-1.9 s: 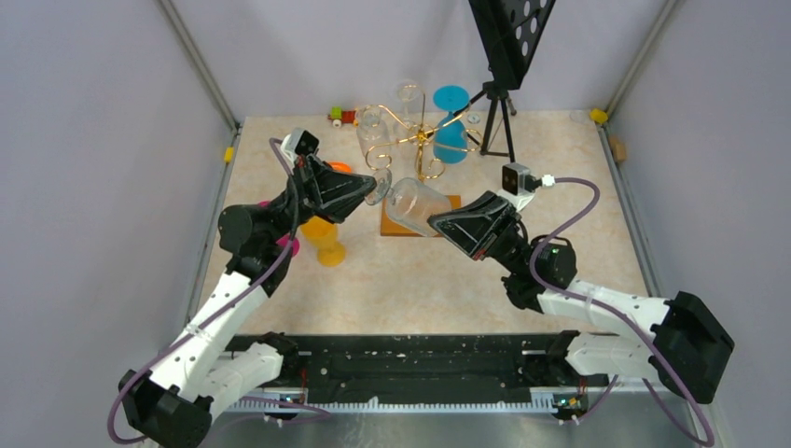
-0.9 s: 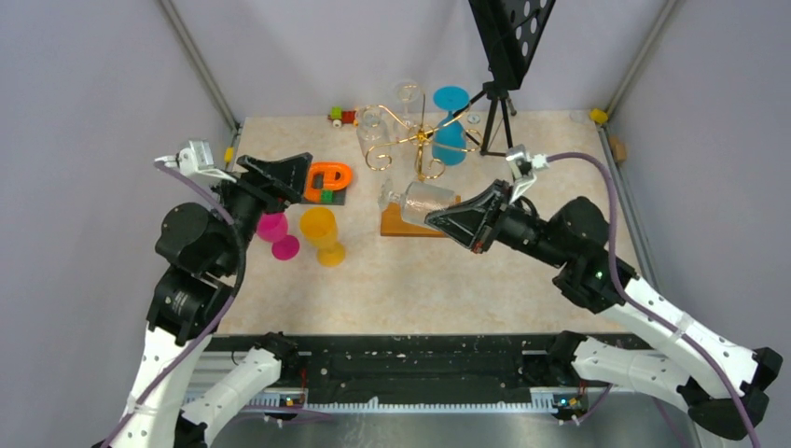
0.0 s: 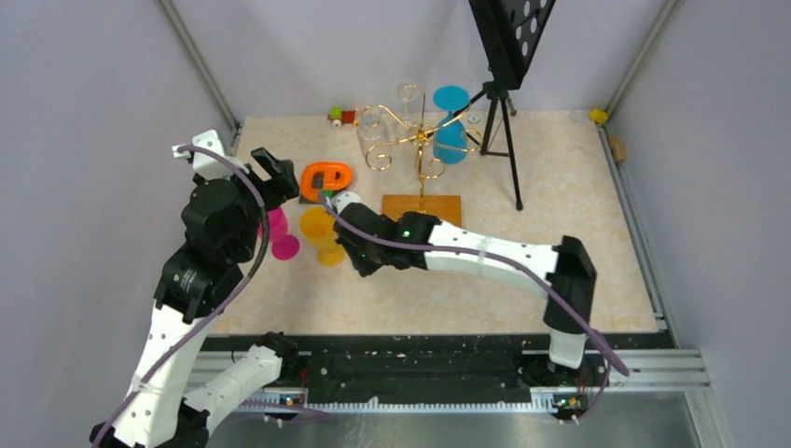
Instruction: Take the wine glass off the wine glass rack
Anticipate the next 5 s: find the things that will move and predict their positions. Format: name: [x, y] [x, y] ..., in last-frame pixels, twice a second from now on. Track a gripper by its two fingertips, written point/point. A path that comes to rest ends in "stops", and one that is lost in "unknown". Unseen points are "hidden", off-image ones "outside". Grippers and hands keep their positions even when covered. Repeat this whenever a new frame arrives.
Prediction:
robot's left gripper: [253, 173]/[289, 160] [238, 176]/[274, 161] [234, 178]/[270, 163] [233, 180]/[270, 165] [253, 175]/[288, 164] [329, 157]/[357, 149] [347, 127]/[358, 113] [359, 119]/[362, 111] [364, 123]/[365, 115] [361, 121]/[362, 111] [362, 116]/[362, 113]
robot's right gripper: [358, 264]/[358, 264] [361, 270]/[361, 270] [357, 264]/[363, 259] [352, 250]/[360, 244] [382, 210]/[389, 206] [453, 185]/[478, 183] [473, 189]/[497, 190] [465, 194]/[488, 195] [462, 194]/[485, 196] [461, 195]/[483, 197] [455, 197]/[478, 198]

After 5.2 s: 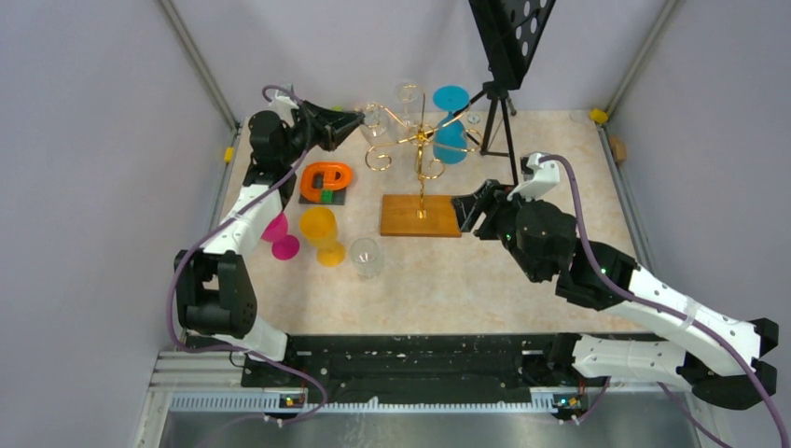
clear patterned wine glass: [376, 129] [372, 126] [356, 130] [355, 129] [357, 127] [365, 123] [369, 128] [370, 136] [362, 141] [354, 140] [355, 138]
clear long-stemmed wine glass: [409, 114] [407, 116] [394, 115] stops
blue wine glass: [450, 126] [449, 128] [440, 117] stops
robot's left gripper: [362, 115]/[362, 115] [360, 117]/[360, 117] [351, 113]/[352, 113] [352, 115]/[352, 114] [349, 108]/[349, 108] [355, 104]/[355, 104] [368, 104]/[368, 104] [369, 115]/[369, 115] [356, 131]/[356, 131] [330, 136]/[330, 136] [323, 127]/[323, 127]
robot's right gripper: [455, 197]/[478, 198] [456, 197]/[478, 198] [455, 197]/[477, 199] [454, 197]/[476, 199] [454, 197]/[476, 199] [454, 198]/[476, 199] [454, 198]/[476, 200] [447, 199]/[477, 201] [450, 200]/[476, 201] [431, 200]/[451, 197] [402, 190]/[414, 183]

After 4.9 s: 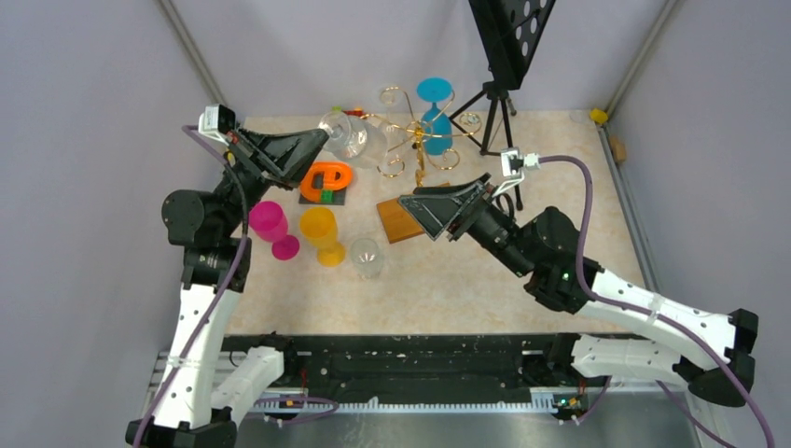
clear patterned wine glass: [352, 137] [370, 140] [378, 142] [384, 144] [390, 147] [431, 149] [455, 188] hidden hidden hidden hidden
robot's left gripper: [324, 130]/[324, 129] [333, 125]/[333, 125] [343, 125]/[343, 125] [341, 130]/[341, 130] [349, 133]/[333, 123] [359, 139]/[338, 125] [359, 131]/[361, 125] [320, 146]/[337, 139] [300, 151]/[323, 144] stops
robot's right gripper: [403, 195]/[415, 188] [412, 159]/[424, 154] [409, 159]/[407, 149] [408, 167]/[407, 165] [409, 170]/[409, 170] [442, 161]/[442, 161] [478, 201]/[478, 201] [434, 253]/[435, 253] [418, 273]/[418, 273] [418, 276]/[418, 276] [406, 271]/[409, 269]

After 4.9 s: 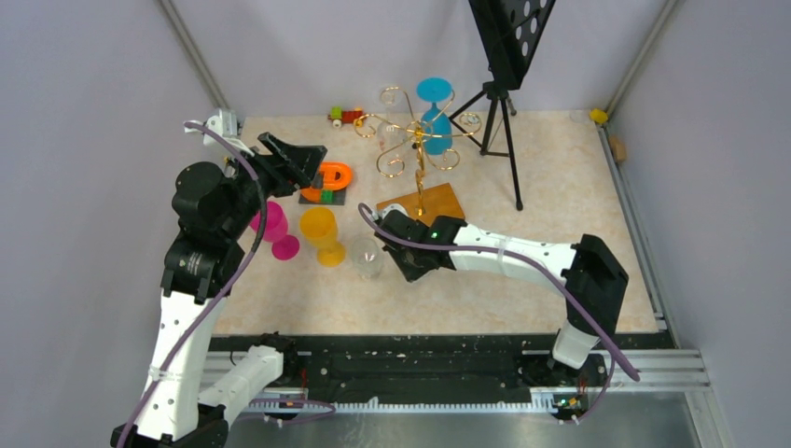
clear long-stemmed wine glass: [392, 119] [392, 119] [392, 119] [392, 119] [392, 119] [392, 119] [387, 110] [390, 104] [389, 98] [392, 99] [392, 104]
robot's left gripper: [299, 152]/[323, 145] [295, 152]/[319, 145] [306, 147]/[330, 140] [337, 105]/[357, 94] [365, 99]/[379, 89] [372, 94]/[378, 87] [379, 89]/[380, 87] [381, 82]/[381, 82] [377, 74]/[377, 74] [378, 71]/[378, 71] [383, 76]/[383, 76]
robot's right gripper: [409, 272]/[411, 271] [395, 268]/[404, 261] [411, 228]/[419, 224] [452, 198]/[463, 195] [456, 204]/[467, 202] stops

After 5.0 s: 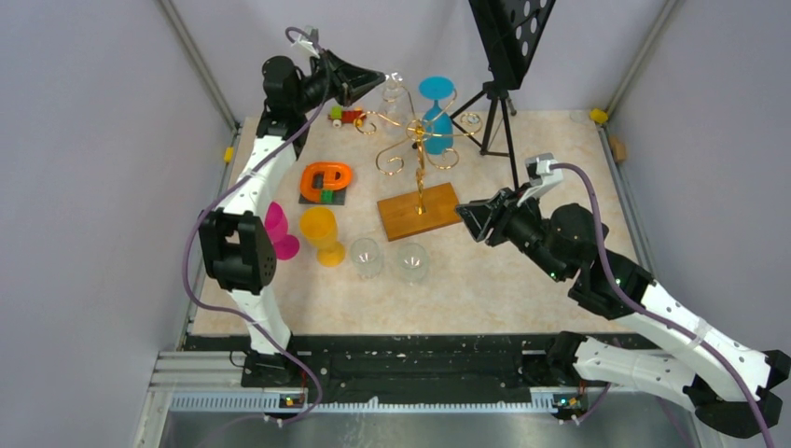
clear long-stemmed wine glass: [392, 104] [393, 97] [396, 97] [388, 108] [364, 110] [334, 98] [357, 92] [409, 115] [452, 155] [461, 194] [465, 215]
robot's left gripper: [384, 75]/[384, 75] [385, 71]/[385, 71] [391, 72]/[391, 72] [392, 87]/[392, 87] [369, 83]/[369, 83] [331, 72]/[331, 72] [324, 51]/[324, 51] [376, 84]/[376, 84] [422, 120]/[422, 120] [446, 158]/[446, 158] [447, 181]/[447, 181]
robot's right gripper: [458, 205]/[469, 202] [460, 204]/[470, 202] [461, 204]/[472, 202] [461, 206]/[471, 203] [461, 206]/[471, 203] [456, 207]/[477, 203] [455, 208]/[473, 204] [452, 191]/[465, 186] [482, 196]/[491, 179] [449, 200]/[465, 175] [440, 208]/[443, 200]

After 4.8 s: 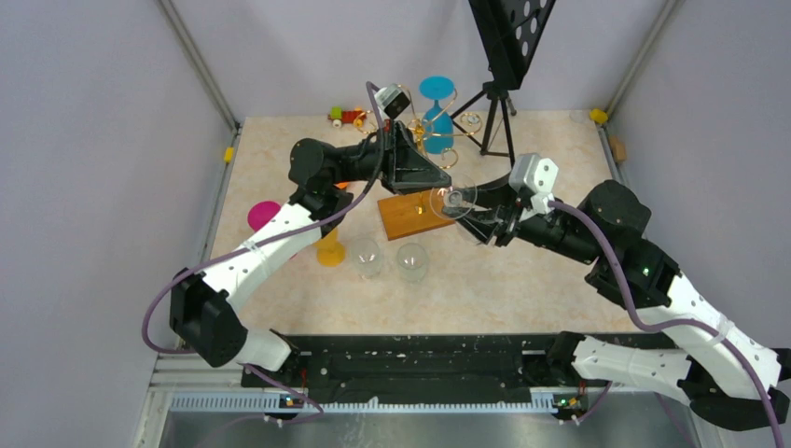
clear long-stemmed wine glass: [465, 214] [465, 218] [493, 204] [517, 187] [518, 179] [517, 173] [517, 172] [512, 165] [502, 175] [483, 209] [465, 242]
robot's left gripper: [450, 179]/[450, 179] [447, 183]/[447, 183] [445, 172]/[437, 163] [458, 182]/[454, 170] [463, 184]/[460, 177] [472, 181]/[470, 178] [473, 176]/[473, 176] [476, 168]/[476, 168] [471, 168]/[471, 168] [486, 219]/[486, 219] [463, 251]/[463, 251]
robot's right gripper: [444, 206]/[449, 194] [439, 208]/[440, 207] [490, 167]/[491, 166] [549, 148]/[549, 148] [555, 139]/[555, 139] [550, 141]/[550, 141] [552, 148]/[551, 148] [548, 162]/[548, 164] [542, 204]/[544, 205] [577, 212]/[578, 215] [596, 216]/[597, 222]

